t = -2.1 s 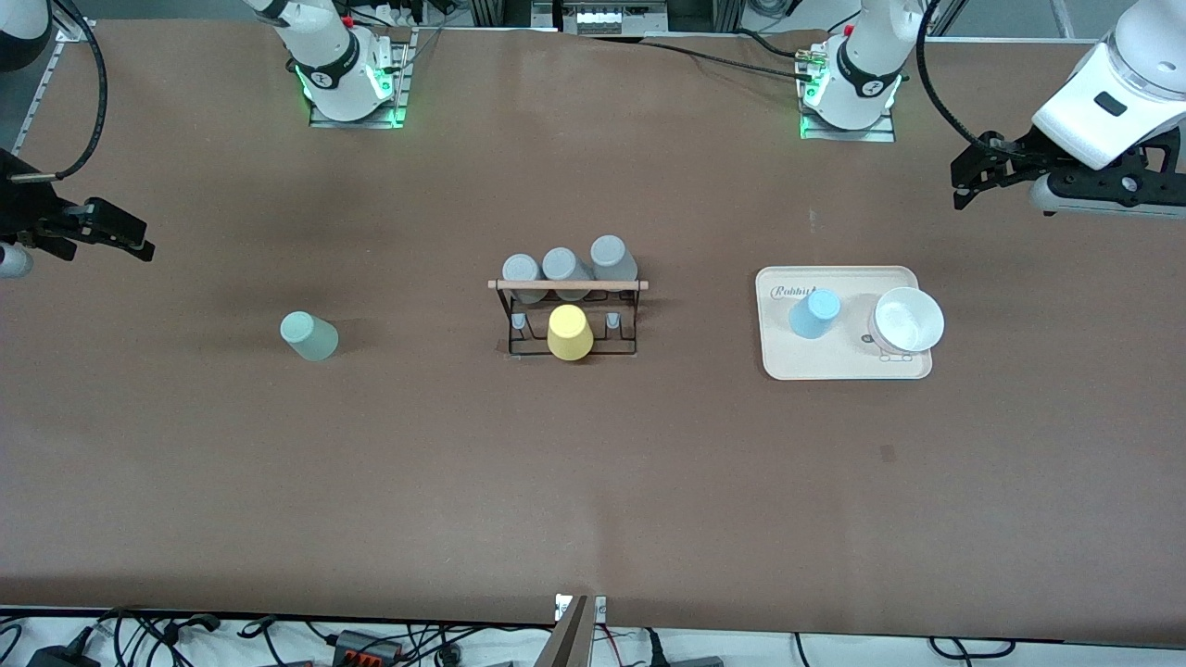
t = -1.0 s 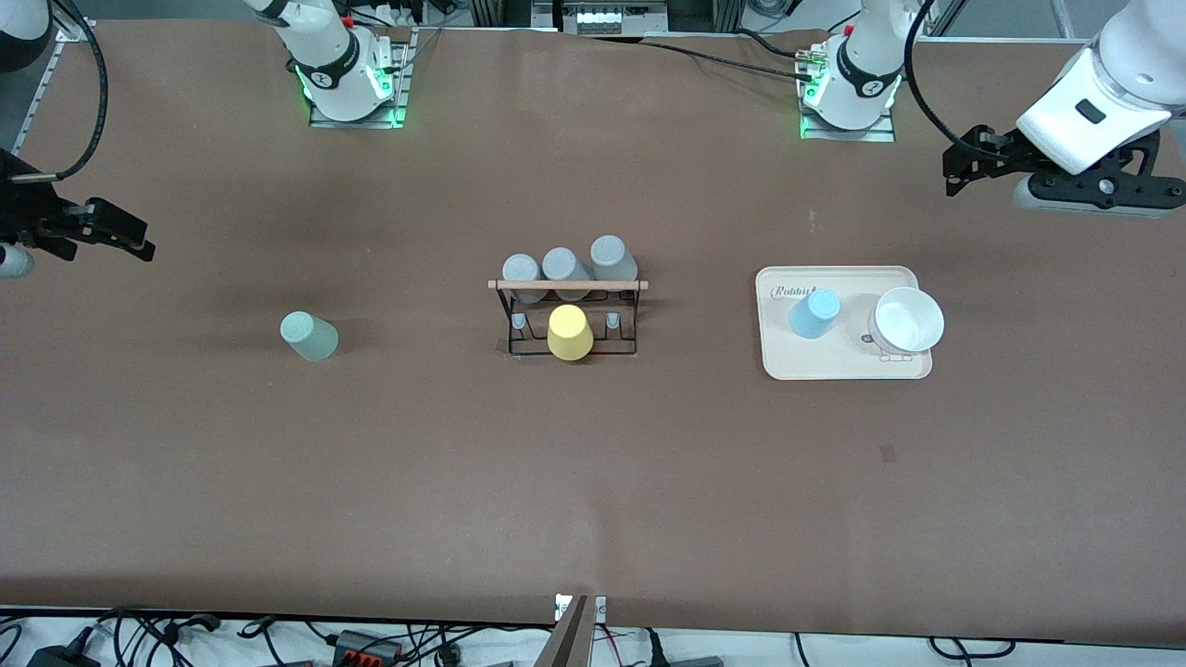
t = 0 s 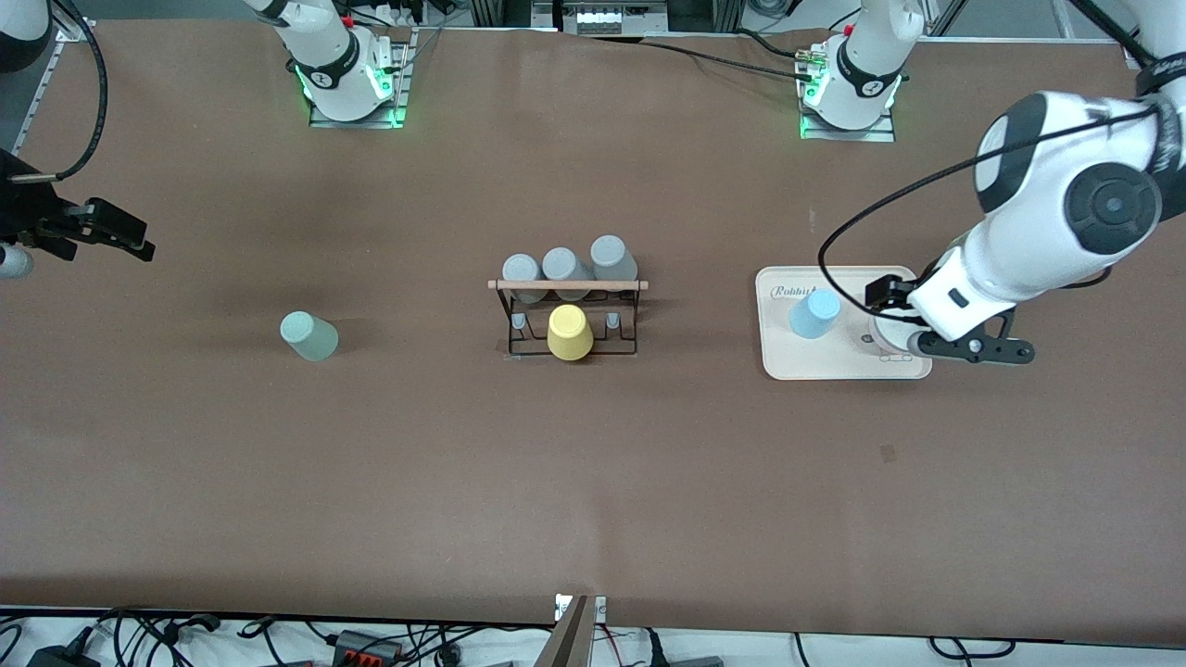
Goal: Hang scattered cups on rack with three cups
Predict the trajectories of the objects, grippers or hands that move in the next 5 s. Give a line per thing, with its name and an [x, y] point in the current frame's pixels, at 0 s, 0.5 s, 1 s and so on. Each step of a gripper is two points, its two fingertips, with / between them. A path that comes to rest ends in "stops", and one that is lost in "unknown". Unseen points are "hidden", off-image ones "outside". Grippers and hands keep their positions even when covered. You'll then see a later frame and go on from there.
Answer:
light blue cup: [813, 313] [813, 313] [813, 313] [813, 313] [813, 313] [813, 313] [812, 330] [795, 337] hidden hidden hidden
robot's left gripper: [875, 307]/[938, 313] [820, 307]/[875, 310] [808, 306]/[859, 309] [799, 306]/[848, 310] [790, 316]/[835, 320] [796, 319]/[829, 321] [820, 331]/[861, 335] [700, 321]/[745, 324] [612, 328]/[653, 323] [604, 325]/[644, 319] [592, 318]/[631, 314]

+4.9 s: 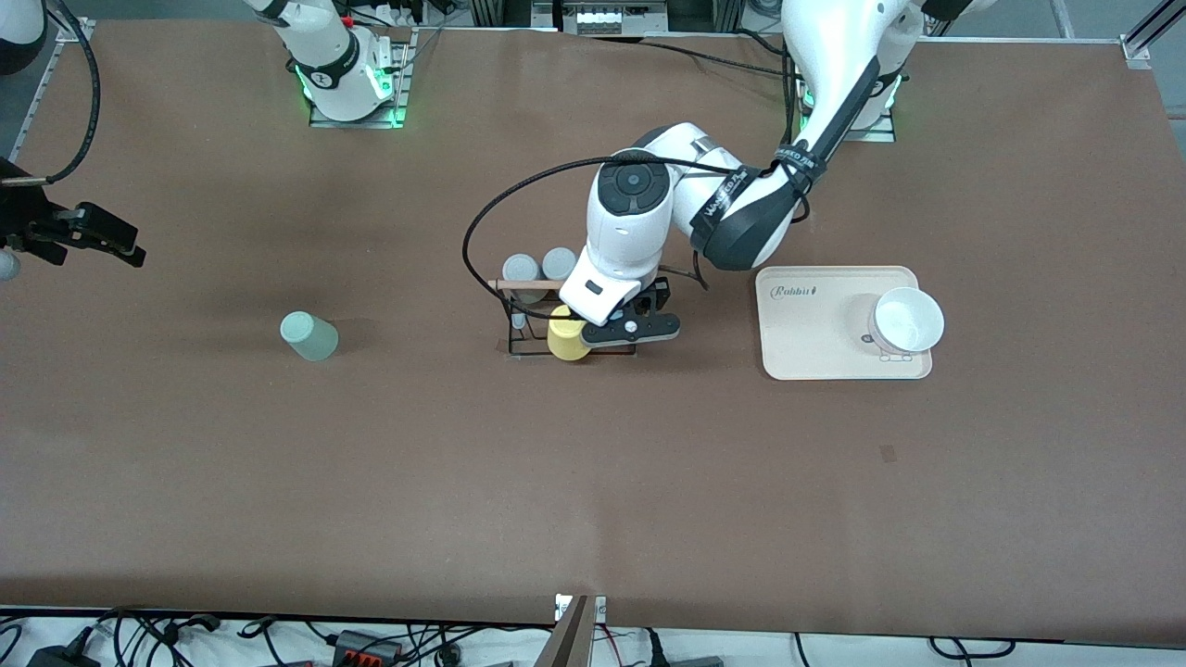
robot's left gripper: [594, 320]/[633, 316] [589, 322]/[628, 318] [598, 331]/[635, 328] [599, 330]/[637, 327] [597, 329]/[641, 326] [604, 340]/[659, 337] [713, 346]/[780, 347] [816, 315]/[891, 321] [907, 257]/[980, 269] [961, 219]/[1040, 227] [971, 221]/[1049, 228]
robot's right gripper: [66, 258]/[138, 260] [80, 266]/[150, 268] [114, 287]/[180, 288] [127, 290]/[193, 289] [128, 289]/[194, 289] [128, 289]/[194, 289] [140, 298]/[205, 297] [190, 332]/[248, 333] [232, 333]/[284, 336] [261, 332]/[311, 335] [270, 327]/[319, 330]

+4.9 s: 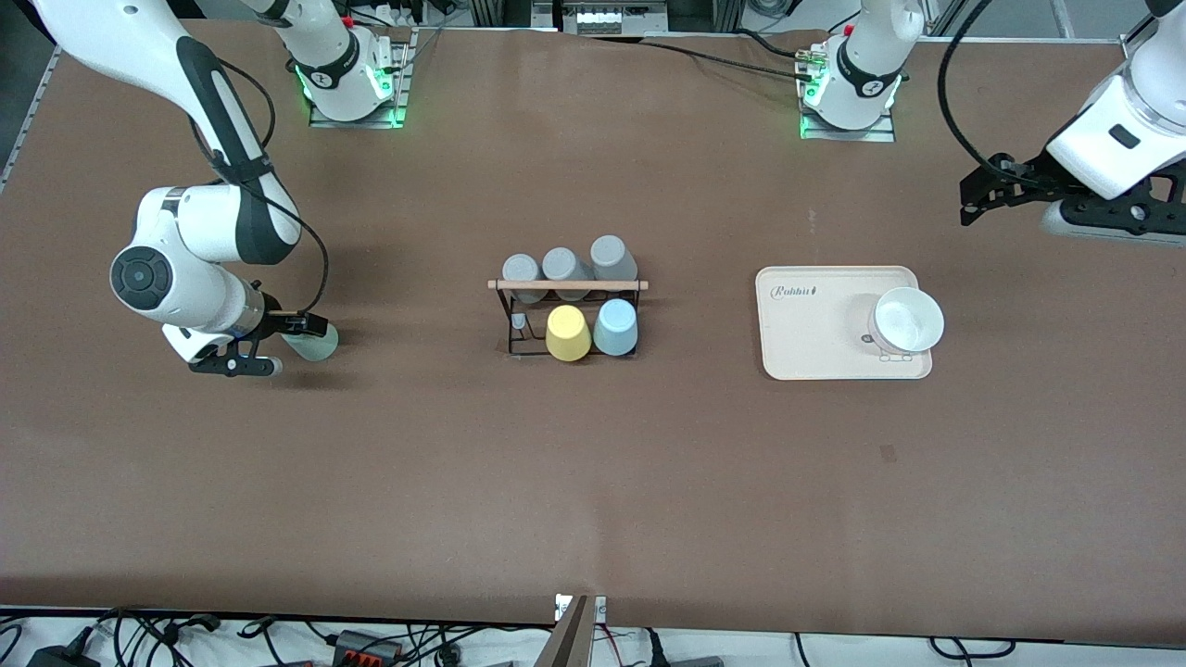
mint green cup: [309, 335] [309, 336] [307, 339] [310, 343] [324, 351] [400, 342] [493, 326] [517, 323] stops
robot's right gripper: [269, 329]/[318, 332] [274, 329]/[322, 332] [279, 328]/[325, 331] [283, 335]/[317, 337] [275, 346]/[317, 343] [388, 331]/[430, 318] [463, 312]/[505, 306] [490, 304]/[530, 302] [498, 308]/[536, 306] stops

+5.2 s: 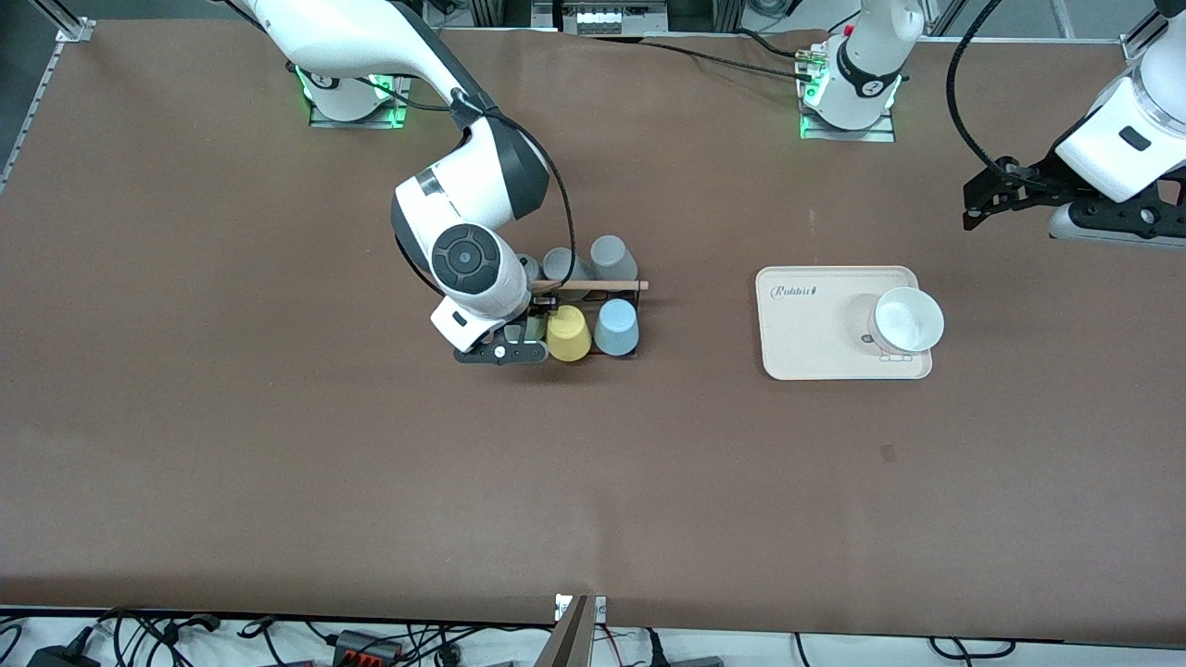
robot's right gripper: [498, 313]/[536, 313] [480, 320]/[534, 322] [448, 330]/[505, 334] [331, 342]/[390, 355] [167, 335]/[234, 340] [69, 326]/[140, 328] [40, 309]/[115, 313] [74, 284]/[145, 287] [96, 275]/[165, 276] [82, 262]/[153, 262] [79, 259]/[149, 259]

